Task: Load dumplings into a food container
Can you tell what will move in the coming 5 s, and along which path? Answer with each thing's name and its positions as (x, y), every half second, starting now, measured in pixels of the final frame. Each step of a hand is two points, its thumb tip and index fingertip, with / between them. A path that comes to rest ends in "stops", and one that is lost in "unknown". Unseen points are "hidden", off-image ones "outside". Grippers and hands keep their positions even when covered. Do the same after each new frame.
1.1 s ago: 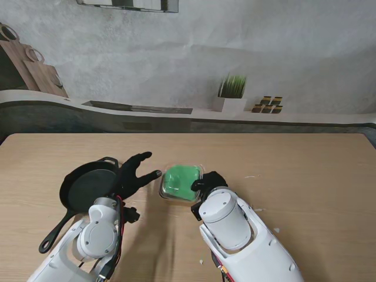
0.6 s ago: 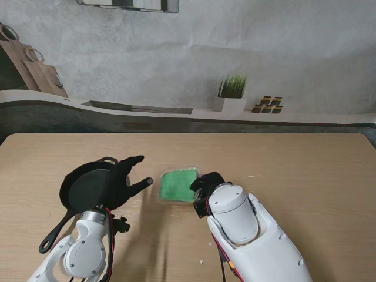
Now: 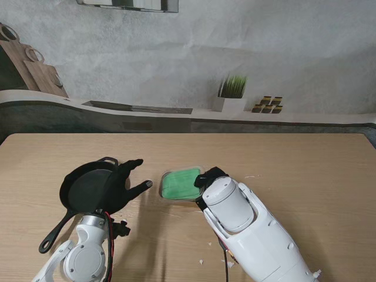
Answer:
clear lid with green top: (182, 184) (186, 182) (181, 192) (180, 194) (180, 194) (180, 194) (181, 193) (183, 190) stops
left robot hand: (150, 183)/(142, 160) (150, 184)/(142, 162) (152, 191)/(146, 167) (157, 209)/(155, 175) (158, 215)/(160, 178) (159, 218)/(163, 181) (159, 219)/(162, 182) (163, 206)/(163, 173) (161, 200)/(162, 172) (160, 193)/(162, 171) (162, 188)/(165, 171)
right robot hand: (196, 184)/(199, 177) (200, 183)/(205, 176) (196, 185)/(201, 180) (199, 184)/(206, 175) (197, 190)/(195, 175) (196, 195)/(191, 177) (196, 197)/(191, 180) (196, 196)/(190, 180) (198, 193)/(193, 178) (200, 192)/(196, 176) (201, 192)/(199, 177)

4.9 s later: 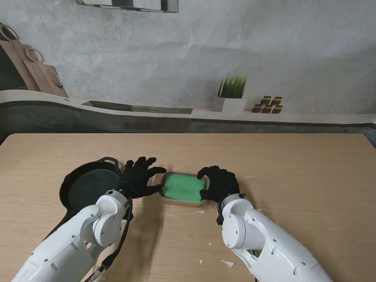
left robot hand: (162, 187)/(166, 170) (162, 189)/(164, 173) (162, 190)/(164, 172) (163, 190)/(163, 172) (162, 190)/(163, 172) (162, 191)/(166, 172) (164, 191)/(166, 173) (164, 191)/(167, 174) (162, 190)/(164, 172) (158, 189)/(157, 169) (155, 188)/(151, 166)
right robot hand: (201, 192)/(199, 177) (201, 193)/(200, 178) (201, 193)/(201, 177) (202, 194)/(204, 178) (202, 193)/(204, 178) (202, 193)/(203, 177) (202, 193)/(203, 178) (202, 193)/(204, 179) (202, 192)/(204, 176) (203, 188)/(204, 172) (204, 185)/(204, 167)

